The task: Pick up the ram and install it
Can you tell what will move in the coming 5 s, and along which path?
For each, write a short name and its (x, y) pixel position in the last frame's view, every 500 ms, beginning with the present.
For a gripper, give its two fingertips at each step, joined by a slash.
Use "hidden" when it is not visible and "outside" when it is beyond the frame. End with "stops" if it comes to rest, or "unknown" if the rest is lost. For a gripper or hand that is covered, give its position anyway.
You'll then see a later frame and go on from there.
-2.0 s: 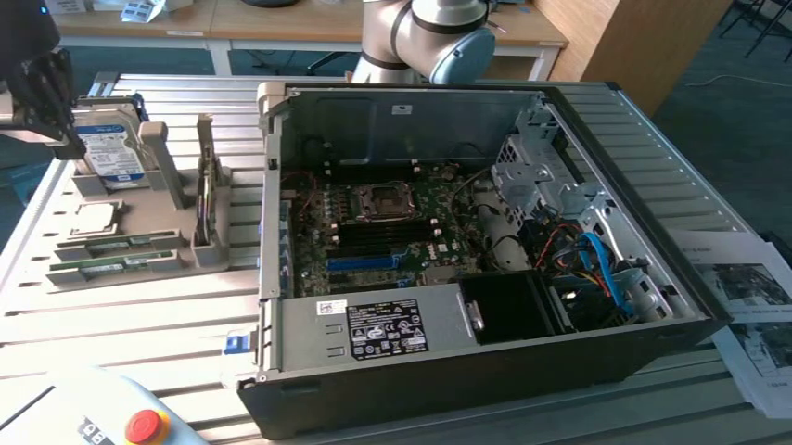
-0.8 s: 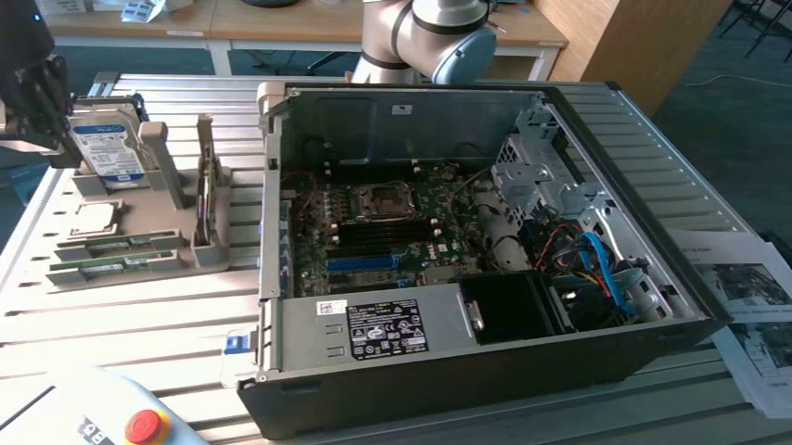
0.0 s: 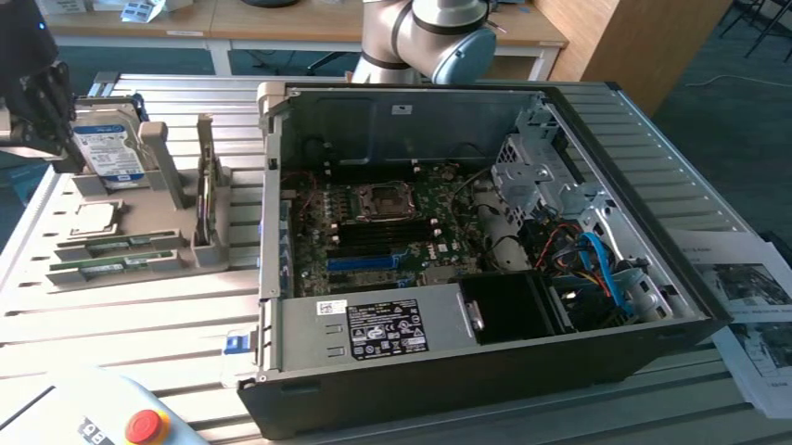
gripper: (75, 169)/(75, 170) (79, 175)/(78, 176) (82, 181)/(82, 182) (85, 187)/(85, 187) stops

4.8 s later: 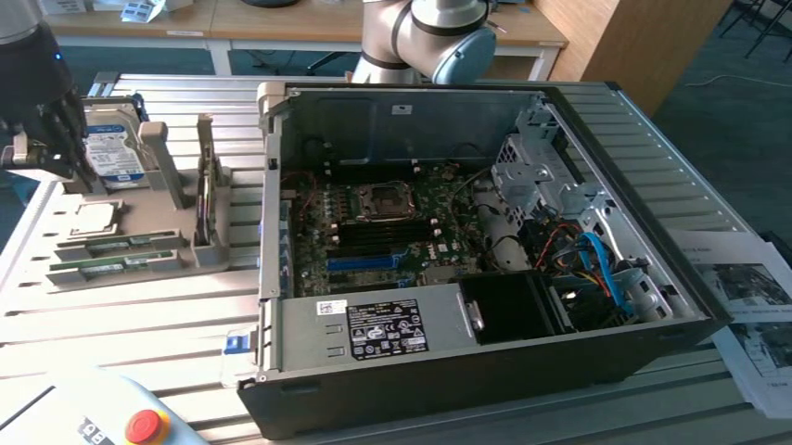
gripper: (87, 183)/(84, 191) (87, 183)/(84, 191) (88, 181)/(84, 194) (91, 186)/(87, 200) (93, 192)/(89, 206) (93, 193)/(89, 207) (90, 201)/(86, 215) (94, 215)/(89, 229) (95, 217)/(90, 232) (95, 218)/(91, 232) (99, 225)/(95, 239)

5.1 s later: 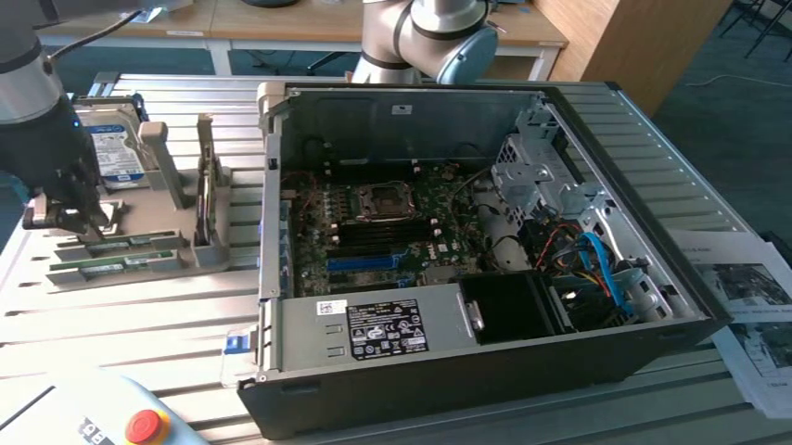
gripper: (100, 226)/(96, 240) (102, 231)/(99, 245) (103, 232)/(99, 246) (102, 235)/(98, 250) (102, 236)/(99, 250) (102, 236)/(99, 250) (104, 238)/(101, 252) (106, 242)/(103, 256) (110, 242)/(107, 256) (116, 242)/(113, 256) (120, 242)/(118, 256)

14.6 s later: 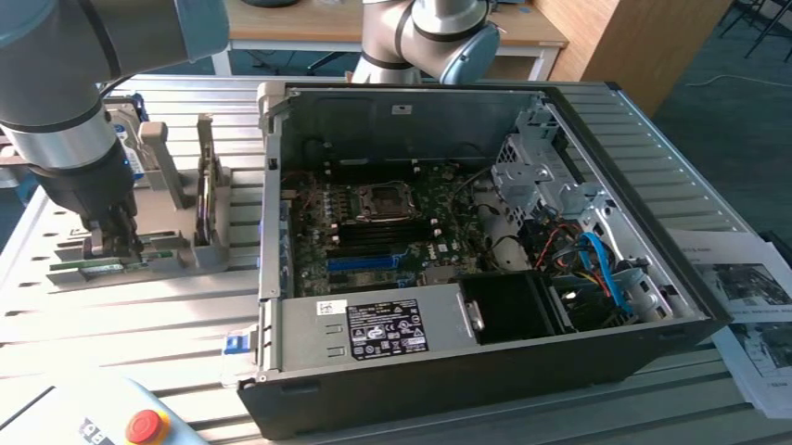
green RAM stick: (113, 263) (113, 263) (113, 262) (113, 261) (112, 260) (110, 259) (107, 256) (99, 248) (91, 237) (85, 224) (78, 211)
gripper: (134, 253)/(133, 261) (133, 255)/(133, 258) (133, 256)/(133, 257) (133, 256)/(133, 257) (133, 256)/(133, 257) (133, 256)/(133, 257) (131, 251)/(130, 252) (125, 242)/(125, 243) (120, 231)/(119, 232) (113, 219)/(113, 220) (106, 206)/(106, 207)

